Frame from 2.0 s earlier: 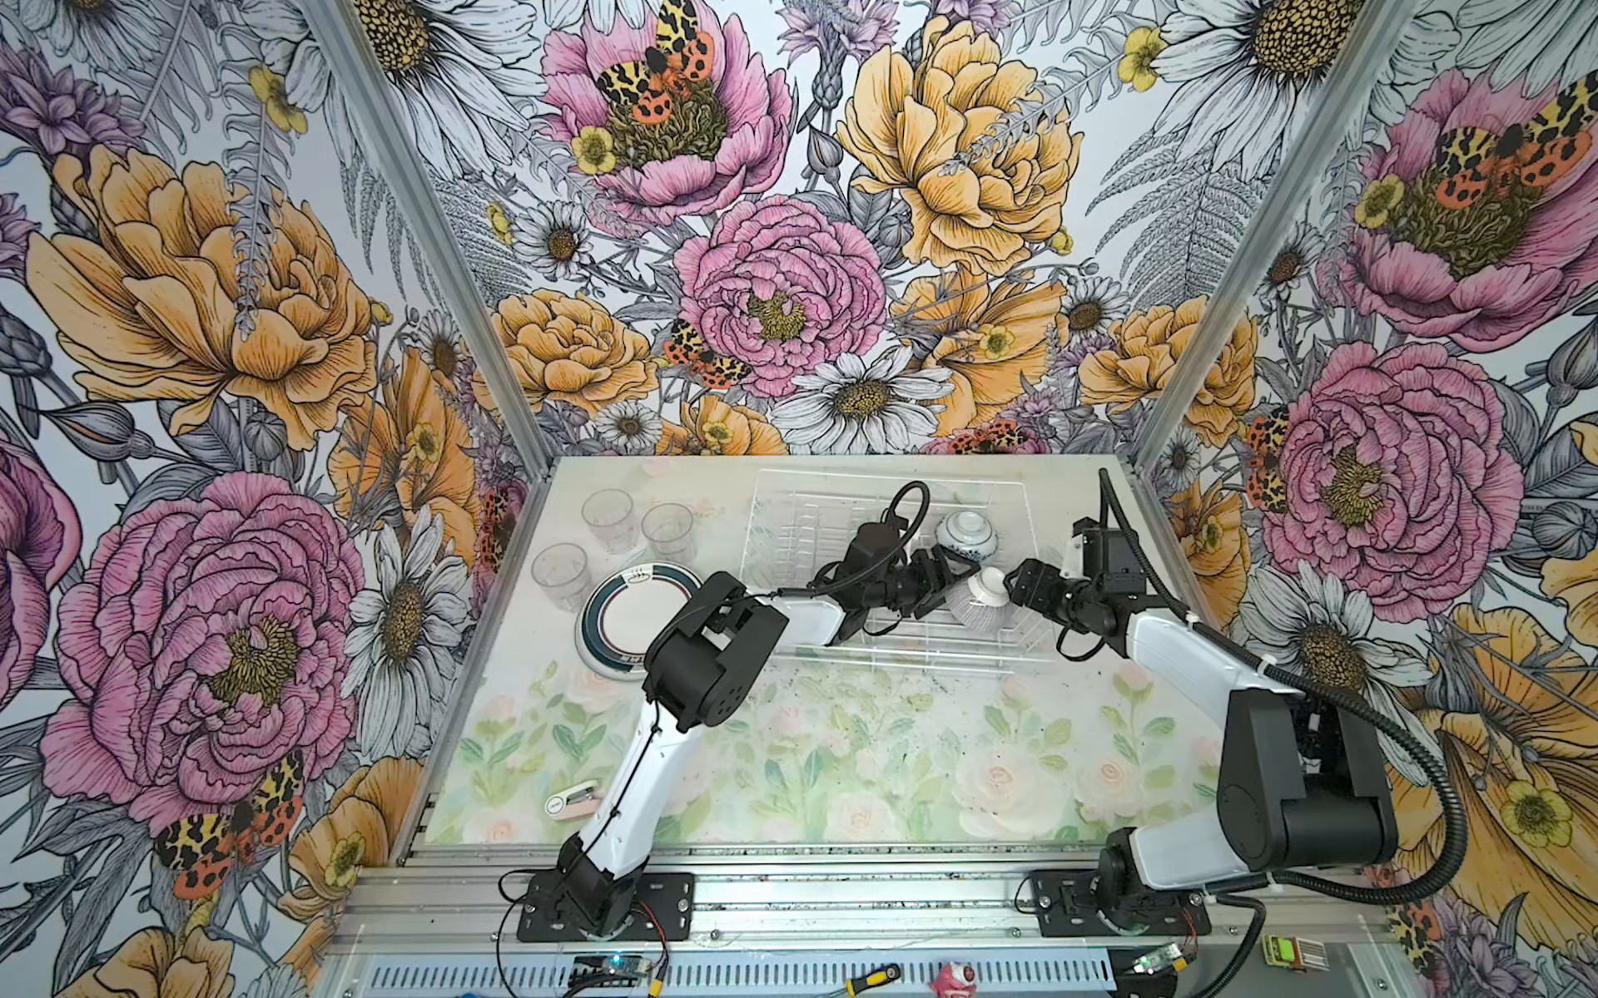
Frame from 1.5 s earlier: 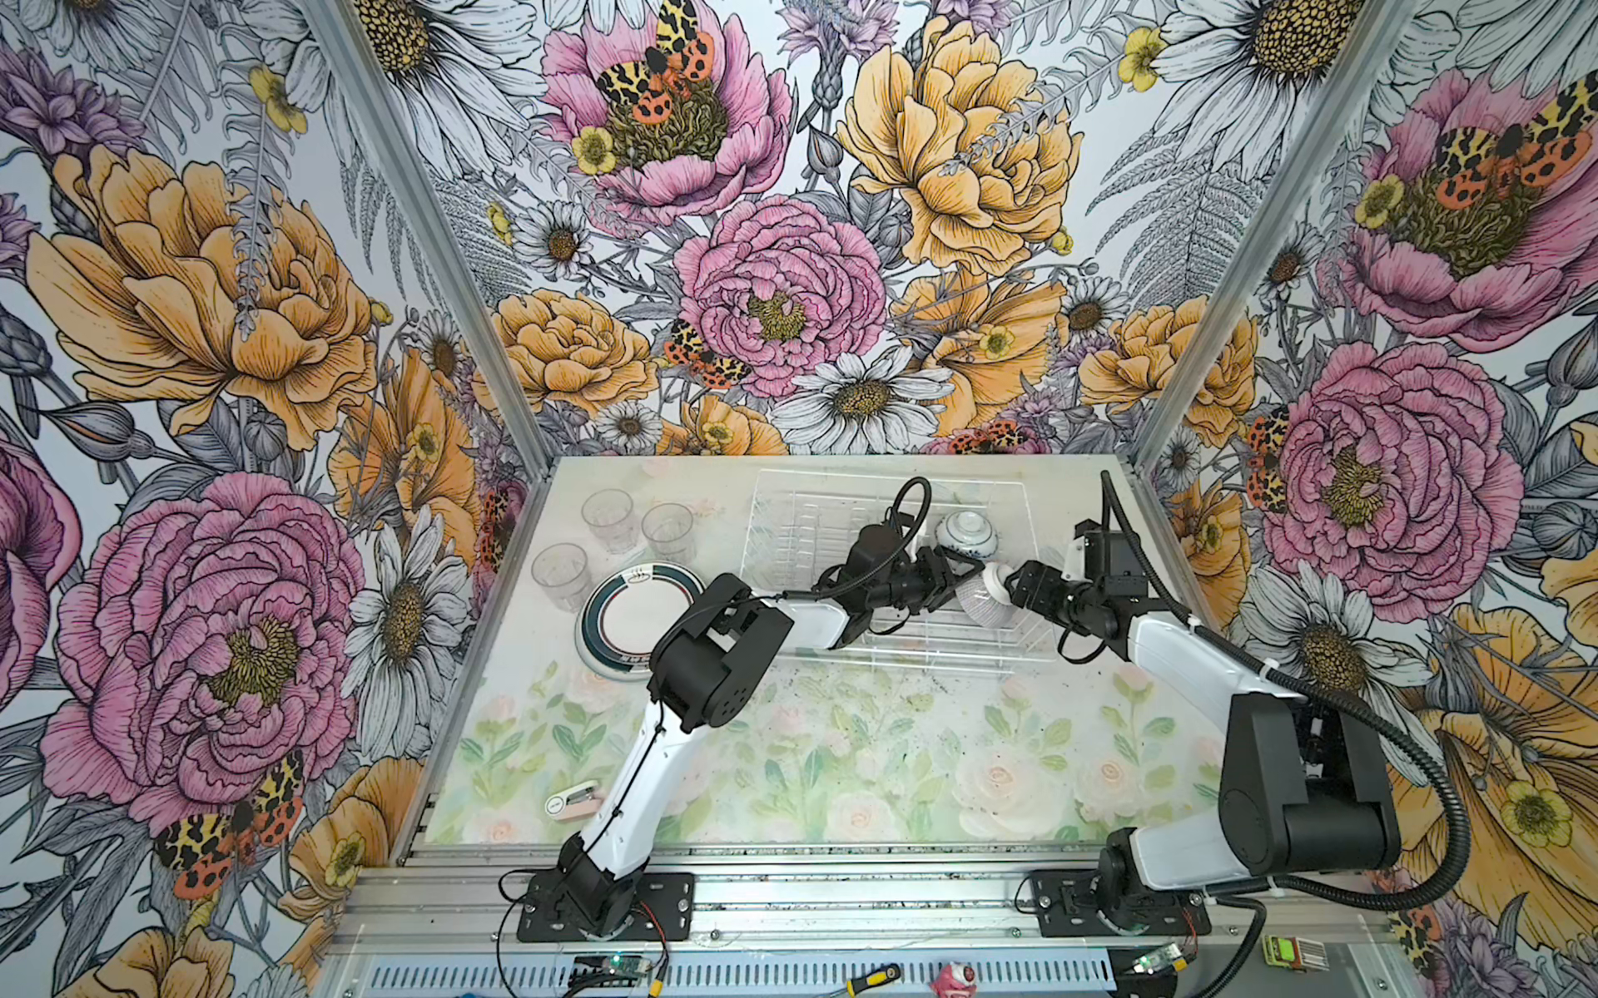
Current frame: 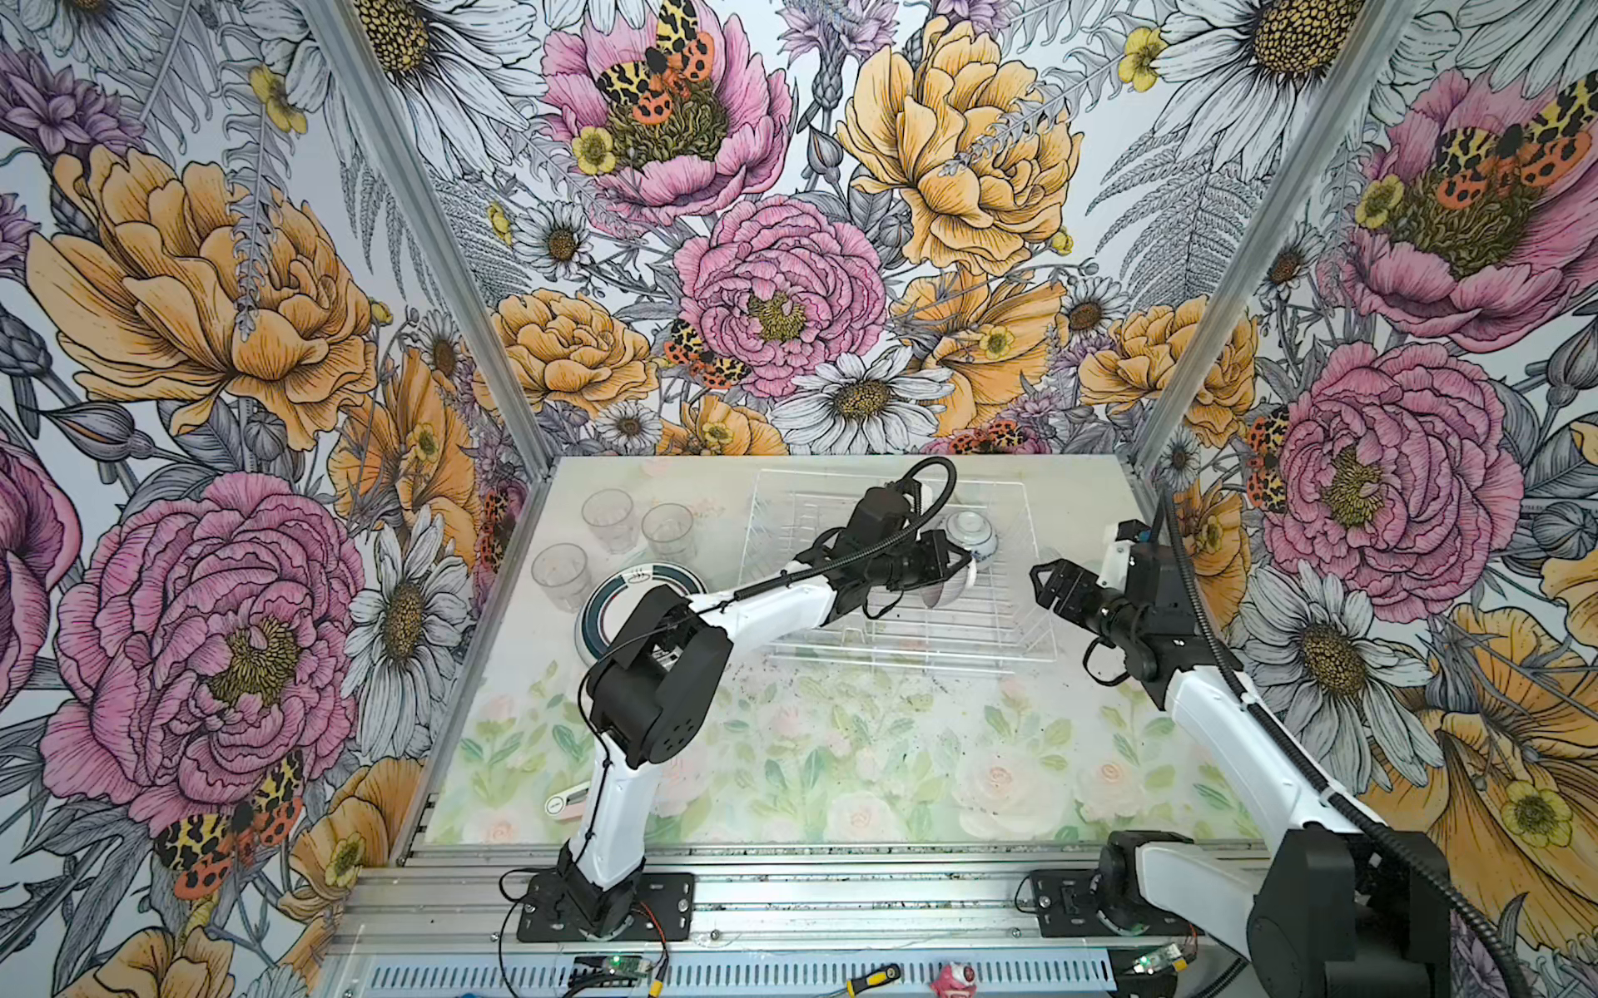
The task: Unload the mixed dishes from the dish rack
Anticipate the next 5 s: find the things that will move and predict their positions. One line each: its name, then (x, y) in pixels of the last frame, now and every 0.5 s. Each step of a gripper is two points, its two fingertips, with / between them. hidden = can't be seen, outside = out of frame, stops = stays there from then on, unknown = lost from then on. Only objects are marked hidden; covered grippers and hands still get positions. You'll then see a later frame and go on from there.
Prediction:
purple ribbed bowl: (944, 576) (859, 548) (762, 554) hidden hidden hidden hidden (737, 554) stops
robot's left gripper: (966, 557)/(970, 556) (886, 514)/(891, 513) (768, 540)/(773, 539) (724, 552)/(730, 550) (724, 559)/(730, 558) (732, 550)/(737, 550) (743, 547)/(748, 547) (739, 548)/(757, 547) (743, 533)/(770, 532) (742, 514)/(772, 513) (769, 521)/(803, 522)
robot's right gripper: (1034, 571)/(1076, 592) (1041, 572)/(1082, 595) (1040, 580)/(1081, 603) (1036, 595)/(1076, 617) (1030, 608)/(1070, 629) stops

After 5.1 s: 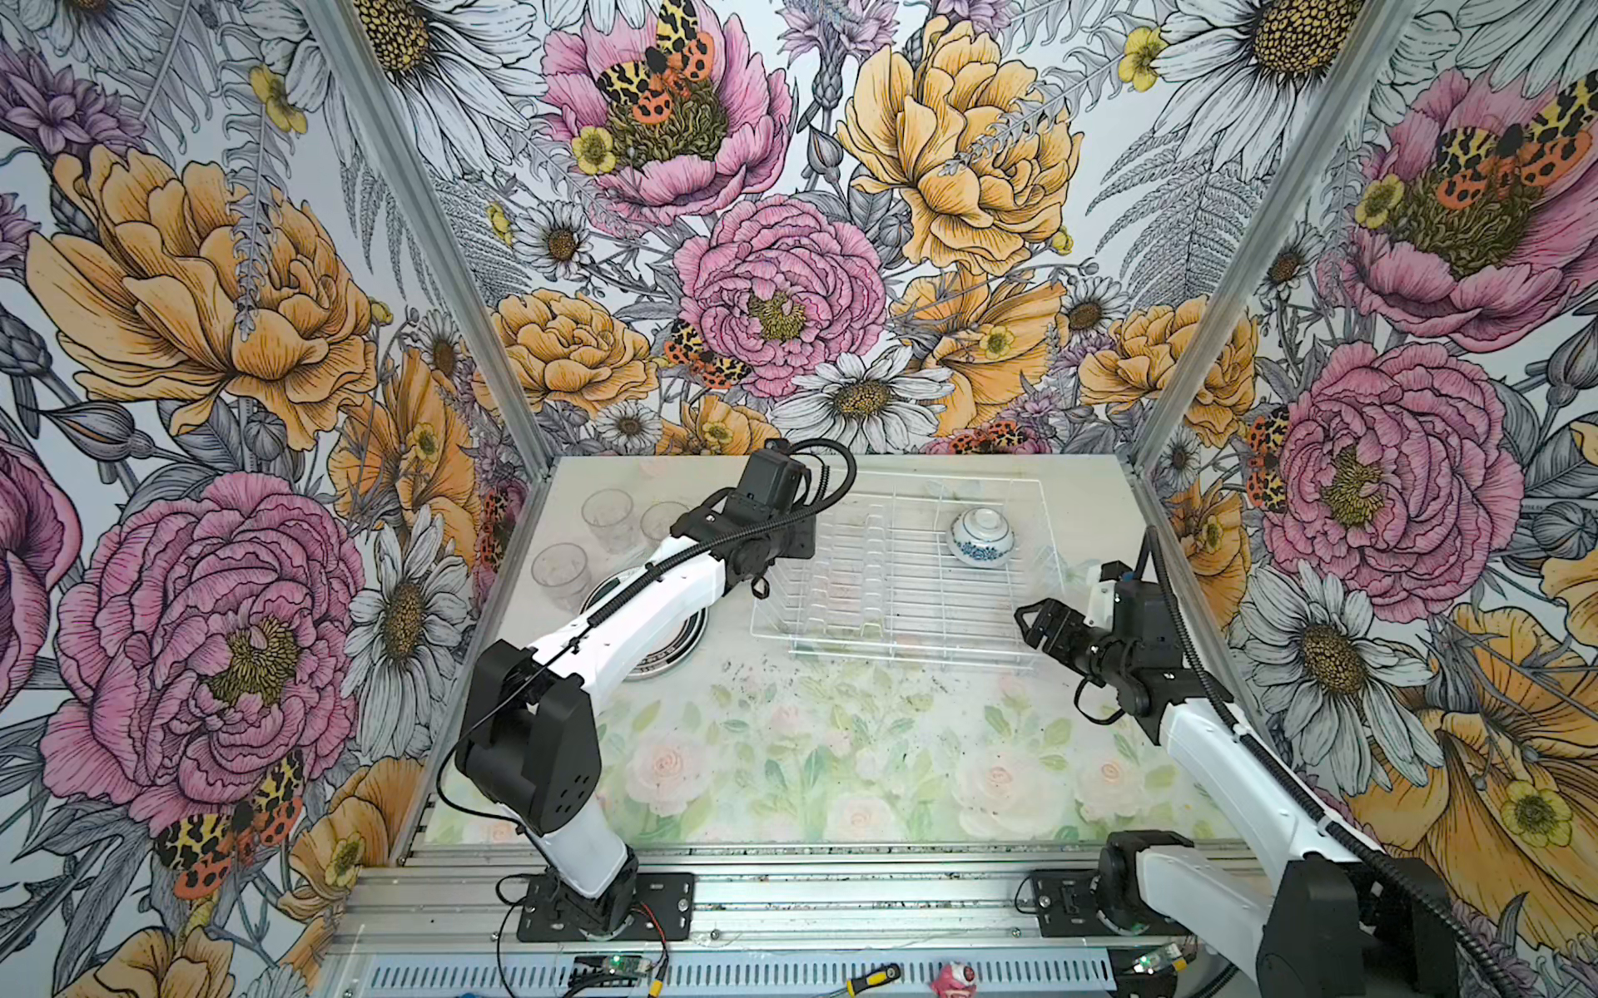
robot's left gripper: (776, 523)/(811, 525) (841, 530)/(876, 535) (906, 540)/(946, 538) (922, 544)/(970, 534) (936, 540)/(981, 523) (940, 550)/(982, 531) (946, 552)/(986, 530) (956, 548)/(994, 523) (961, 547)/(996, 519) (962, 542)/(992, 512) (949, 548)/(986, 523)

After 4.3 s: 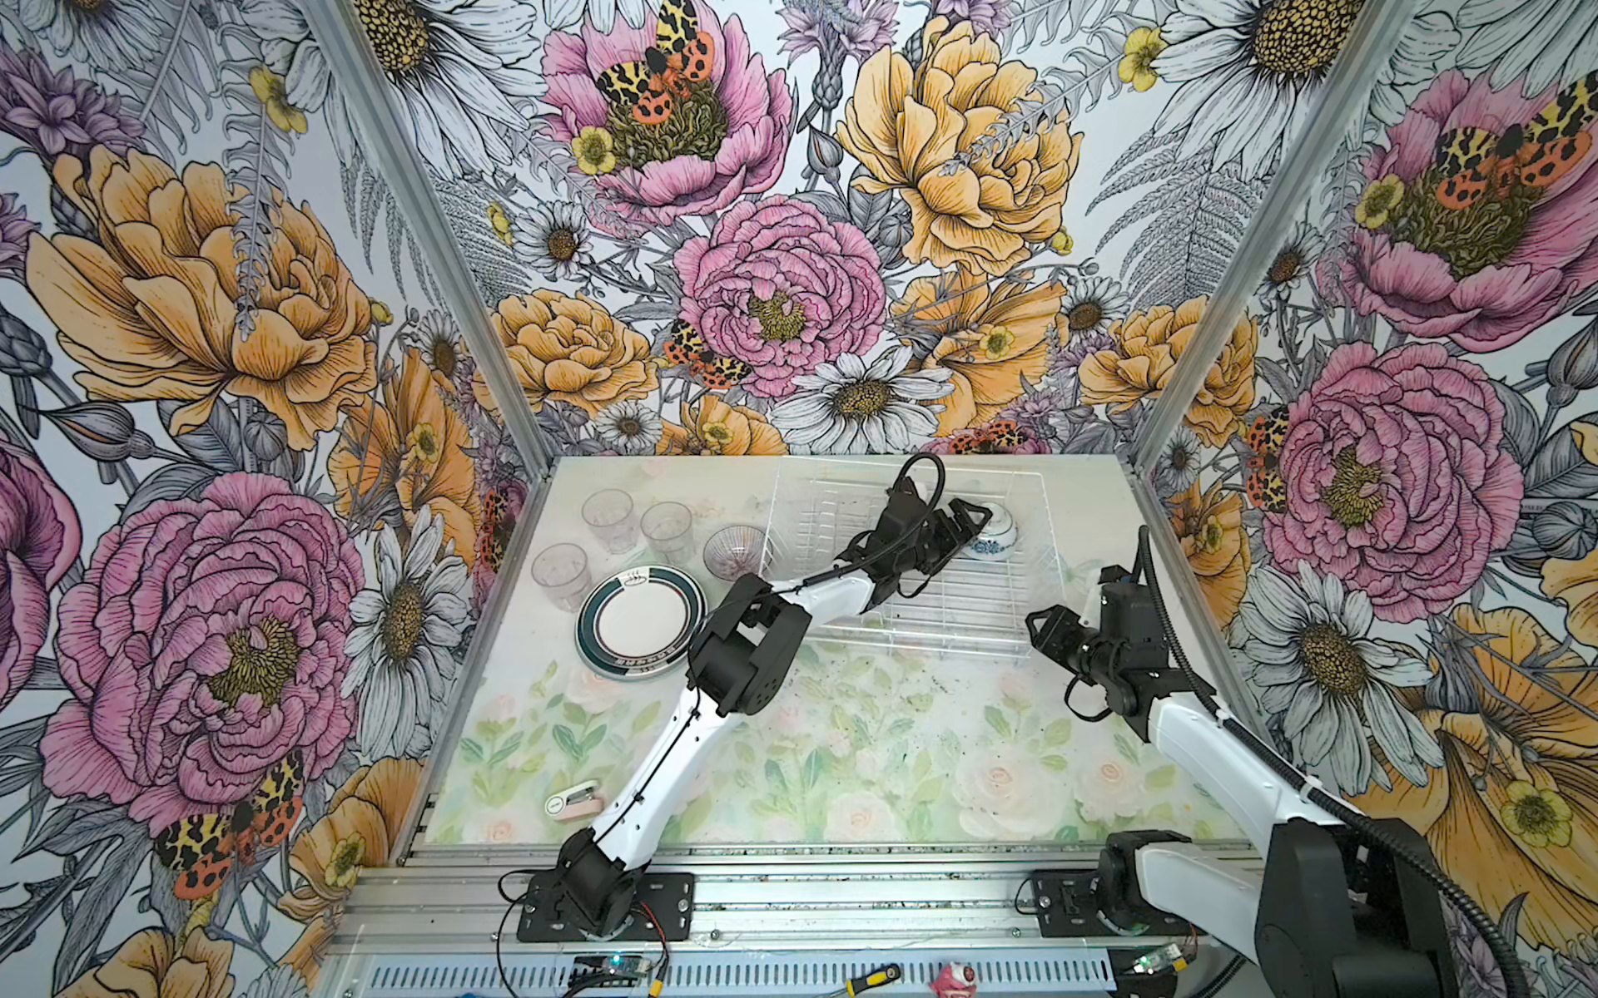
blue and white patterned bowl: (989, 529) (975, 534) (962, 539) (956, 541) (958, 541) (959, 541) (959, 541) (961, 544) (964, 551) (964, 554) hidden
robot's left gripper: (962, 543)/(993, 513) (957, 548)/(990, 520) (950, 513)/(991, 493) (941, 523)/(985, 506) (927, 512)/(971, 494) (868, 478)/(924, 470) (798, 521)/(856, 515) (769, 524)/(825, 516) (772, 521)/(828, 513) (748, 557)/(803, 549) (703, 634)/(758, 629)
robot's right gripper: (1027, 620)/(1046, 632) (1027, 619)/(1045, 631) (1038, 630)/(1045, 635) (1038, 649)/(1040, 650) (1041, 649)/(1043, 651) (1039, 640)/(1064, 652) (1035, 618)/(1052, 624) (1041, 630)/(1047, 631) (1041, 640)/(1048, 641) (1039, 617)/(1075, 619) (966, 565)/(1016, 552)

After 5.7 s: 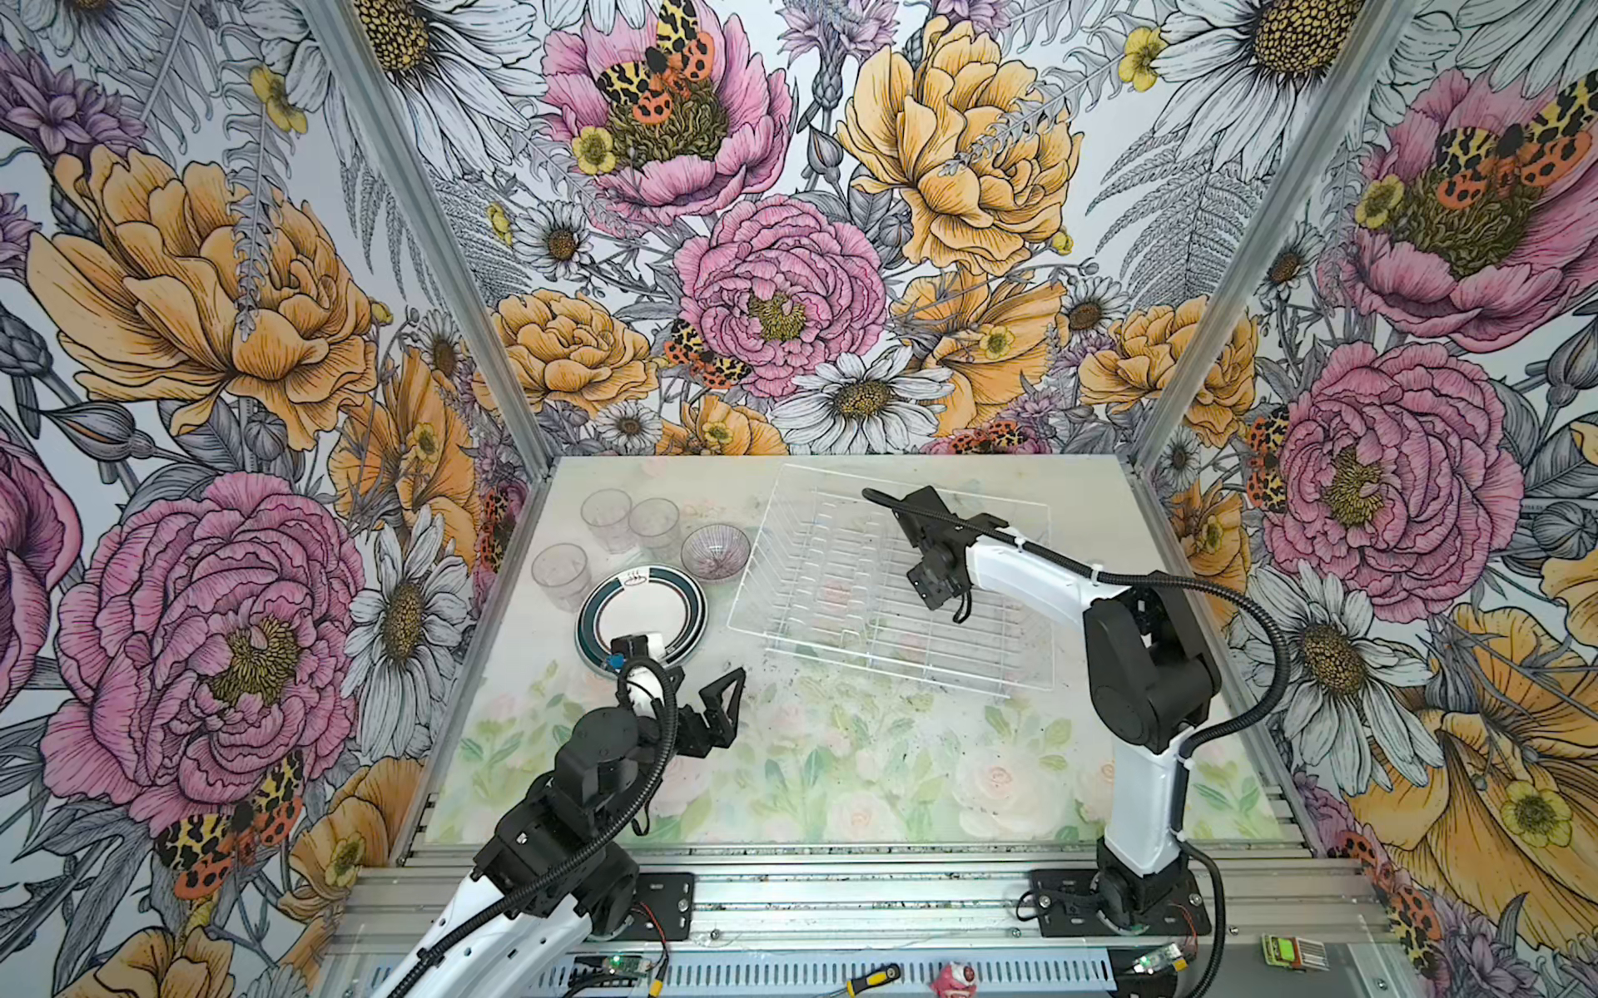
white wire dish rack: (896, 581) (896, 581) (896, 581) (896, 581) (896, 581) (896, 579) (901, 572) (903, 567) (905, 563) (908, 560) (917, 555)
robot's left gripper: (684, 670)/(742, 674) (662, 671)/(723, 674) (657, 671)/(719, 671) (657, 671)/(718, 671) (657, 671)/(718, 671) (655, 668)/(716, 665) stops
robot's right gripper: (941, 584)/(987, 554) (940, 587)/(981, 552) (939, 576)/(977, 540) (953, 571)/(990, 536) (961, 560)/(997, 527) (971, 552)/(989, 532) (983, 548)/(994, 533) (990, 534)/(994, 528) (999, 527)/(1005, 518) (991, 524)/(999, 511) (985, 524)/(994, 509)

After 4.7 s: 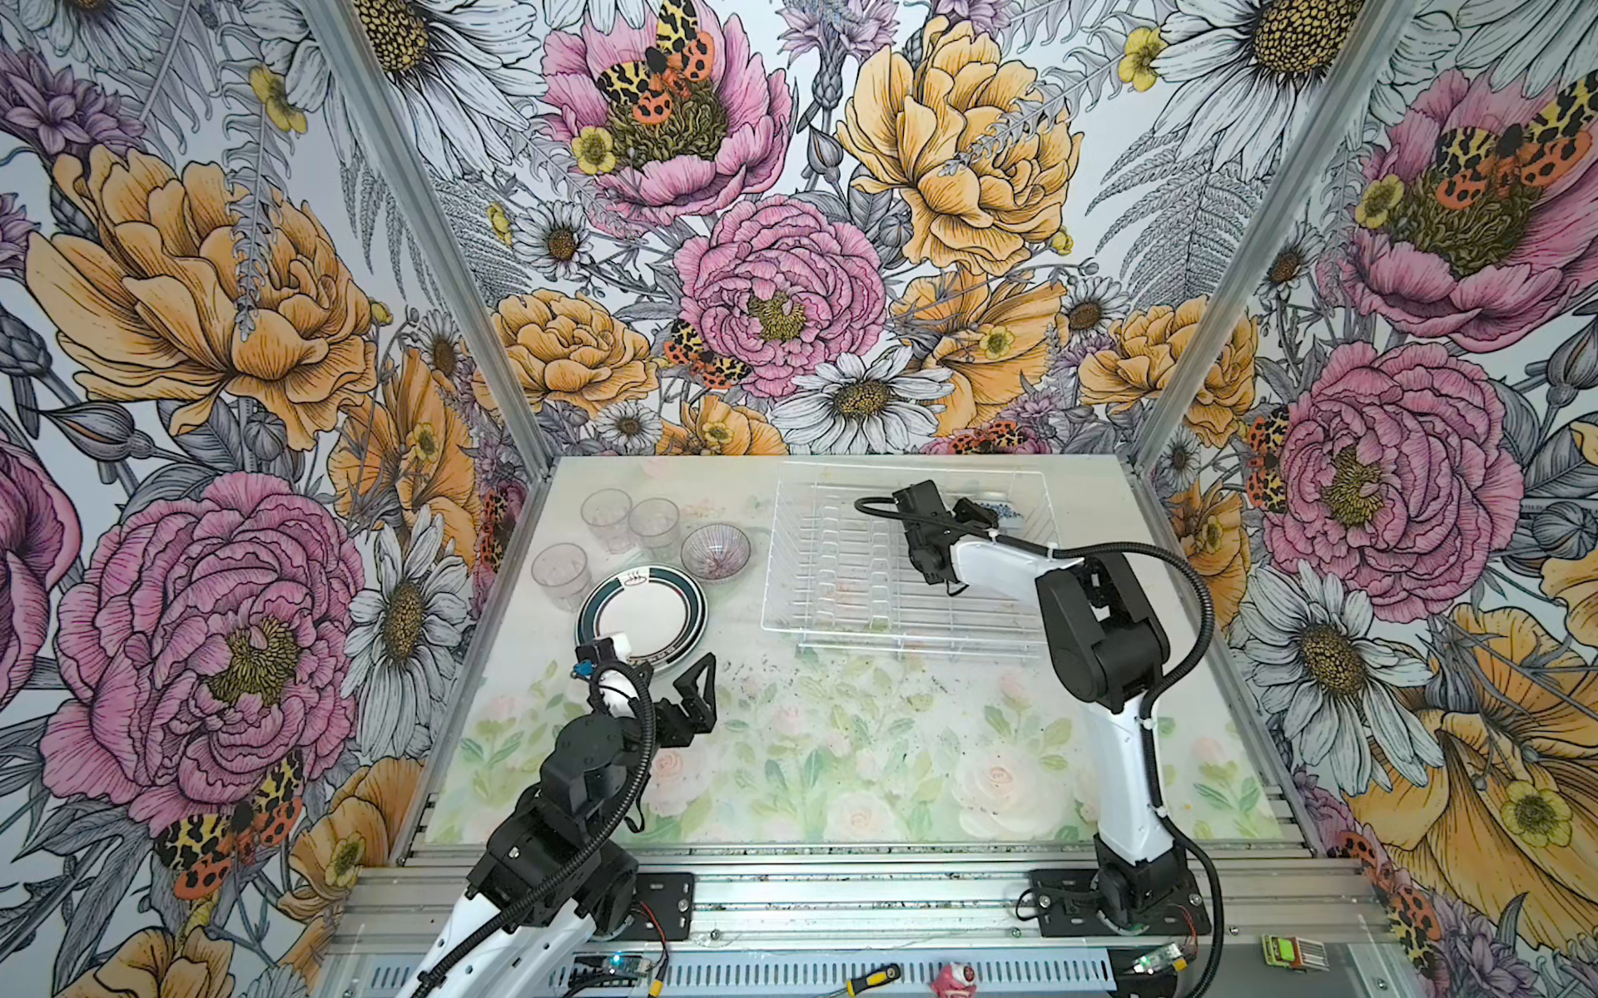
blue and white patterned bowl: (991, 519) (990, 506) (994, 497) (984, 498) (973, 492) stops
robot's left gripper: (651, 665)/(711, 658) (652, 666)/(713, 658) (655, 661)/(716, 653) (660, 659)/(720, 649) (663, 658)/(724, 647) (666, 654)/(727, 643) (667, 651)/(727, 640) (681, 607)/(744, 590) (720, 580)/(775, 566) (762, 570)/(806, 561) (780, 585)/(806, 581)
robot's right gripper: (988, 526)/(997, 512) (983, 515)/(992, 499) (984, 495)/(993, 482) (987, 509)/(998, 493) (994, 485)/(996, 482) (994, 472)/(995, 471) (983, 471)/(999, 458) (952, 499)/(994, 468) (967, 489)/(1030, 477) (961, 557)/(1021, 553) (970, 570)/(1030, 570)

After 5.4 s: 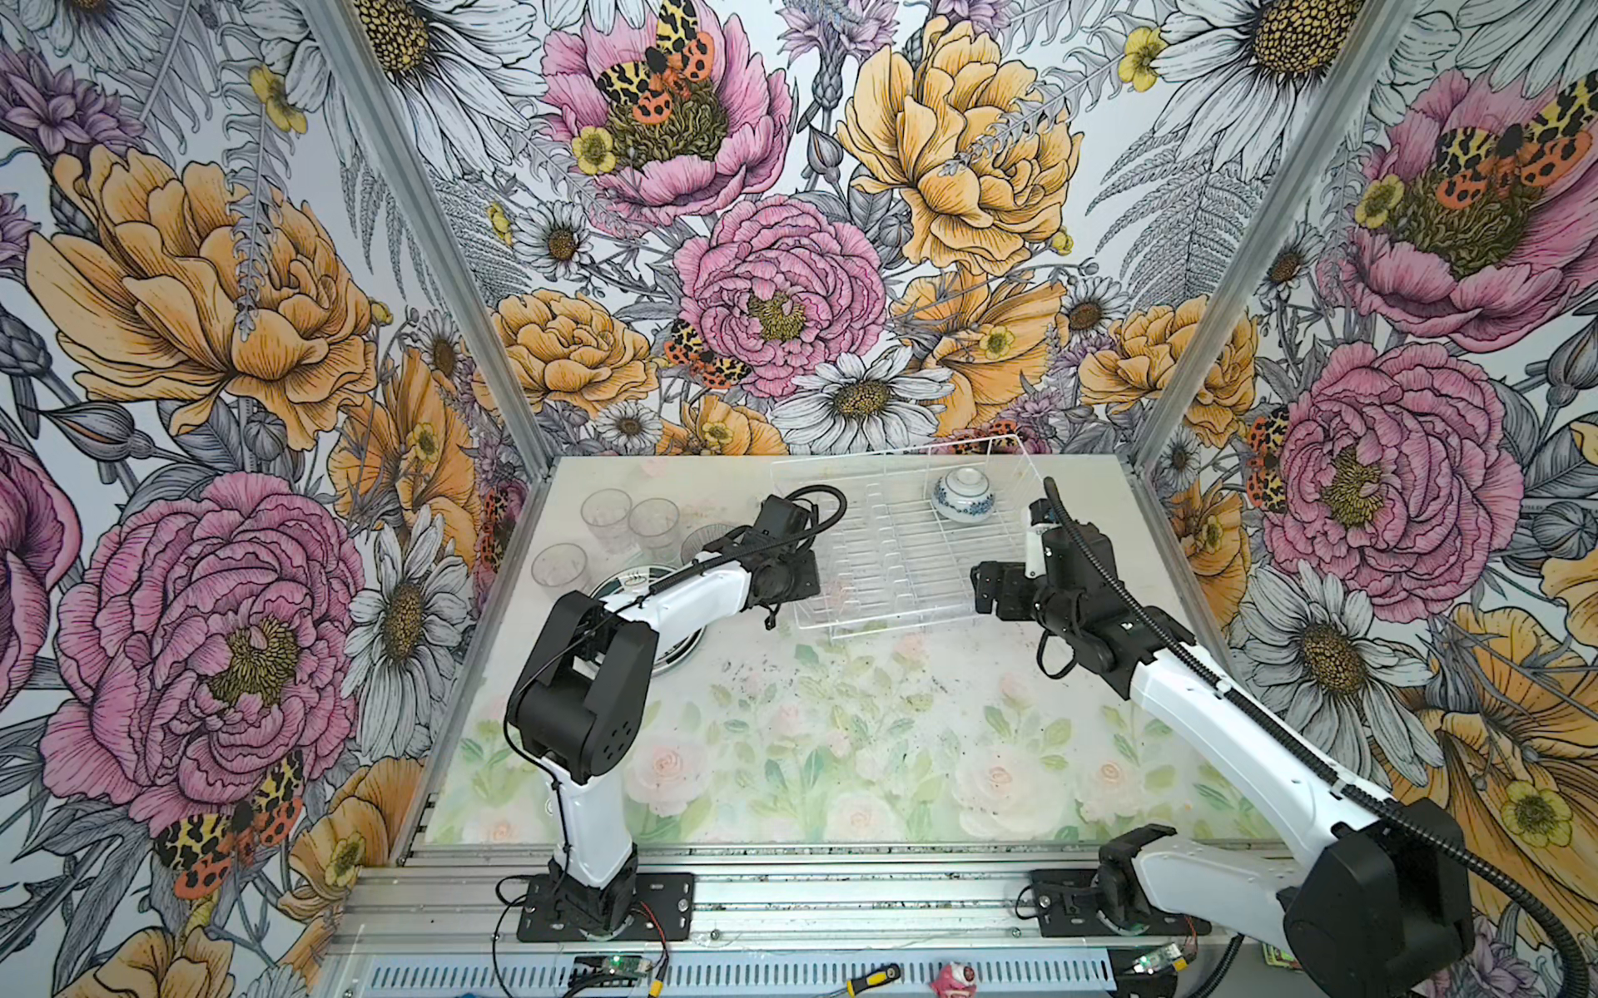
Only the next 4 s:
blue and white patterned bowl: (964, 494) hidden hidden hidden (1034, 646) (1034, 645) (1037, 641) (1048, 631) (1054, 626)
white wire dish rack: (914, 536) (929, 580) (944, 624) (956, 659) (956, 659) (957, 659) (962, 659) (971, 660) (976, 661)
robot's left gripper: (796, 583)/(805, 581) (802, 640)/(808, 639) (766, 669)/(802, 666) (736, 649)/(801, 644) (732, 632)/(795, 625) (739, 626)/(802, 621) stops
robot's right gripper: (975, 572)/(1035, 574) (974, 584)/(1034, 590) (970, 616)/(1031, 615) (978, 632)/(1039, 619) (981, 648)/(1033, 621) (998, 644)/(1050, 618) (998, 642)/(1050, 617) (1028, 630)/(1082, 608) (1060, 632)/(1110, 615)

